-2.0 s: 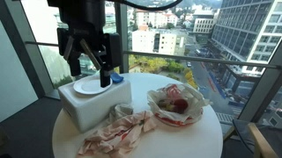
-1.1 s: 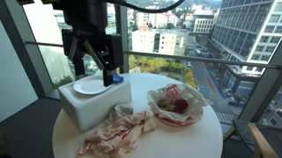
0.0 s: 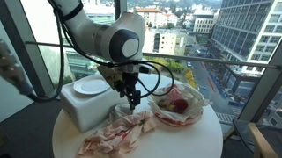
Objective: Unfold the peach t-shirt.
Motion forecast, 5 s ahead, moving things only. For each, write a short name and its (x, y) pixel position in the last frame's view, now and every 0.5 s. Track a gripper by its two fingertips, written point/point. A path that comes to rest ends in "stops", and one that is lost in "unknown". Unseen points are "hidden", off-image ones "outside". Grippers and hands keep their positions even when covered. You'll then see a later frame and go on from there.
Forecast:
peach t-shirt: (117, 136) (117, 136) (117, 136) (117, 137) (117, 137) (120, 140) (126, 147) (131, 153) (139, 156) (150, 147) (157, 143)
gripper: (132, 110)/(123, 98) (135, 122)/(127, 110) (138, 124)/(131, 113) (140, 125)/(137, 119) (140, 124)/(139, 123) (138, 118)/(137, 117) (142, 130)/(141, 129) outside outside (166, 131)/(165, 131) (159, 106)/(159, 105)

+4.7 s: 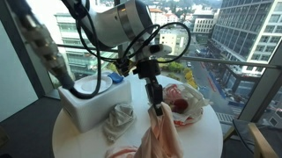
peach t-shirt: (154, 143) (158, 143) (162, 143) (161, 146) (160, 148) (159, 150) (159, 150) (159, 150) (159, 150) (159, 150) (157, 150)
gripper: (161, 116)/(161, 115) (165, 107)/(164, 107) (189, 109)/(188, 109) (189, 118)/(182, 115) (142, 125)/(137, 115) (126, 131)/(121, 118) (128, 138)/(123, 124) (133, 148)/(129, 132) (135, 155)/(133, 139) (134, 156)/(133, 147) (134, 150)/(134, 149)

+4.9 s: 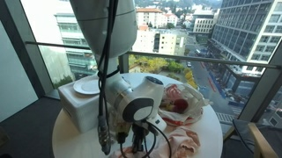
peach t-shirt: (159, 151) (152, 147) (146, 144) (132, 145) (128, 145) (128, 145) (128, 145) (128, 145) (128, 145) (131, 141) (132, 140)
gripper: (134, 153)/(134, 150) (129, 136)/(129, 135) (122, 127)/(121, 126) (108, 127)/(107, 126) (100, 141)/(93, 132) (125, 133)/(114, 119) (138, 135)/(131, 120) (141, 147)/(138, 134) (139, 141)/(138, 137) (145, 127)/(145, 126) (143, 121)/(143, 117)

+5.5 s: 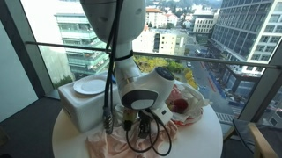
peach t-shirt: (132, 140) (132, 140) (132, 140) (132, 140) (132, 140) (132, 141) (133, 142) (136, 145) (139, 146) stops
gripper: (140, 136)/(140, 123) outside/(148, 139) outside/(148, 144) outside/(151, 148) outside/(152, 153) outside outside outside outside outside outside

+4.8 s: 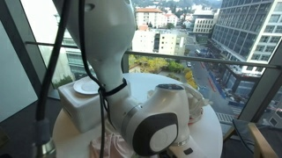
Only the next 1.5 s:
gripper: outside (157, 156)/(157, 135) (141, 127)/(141, 113) (130, 122)/(130, 109)

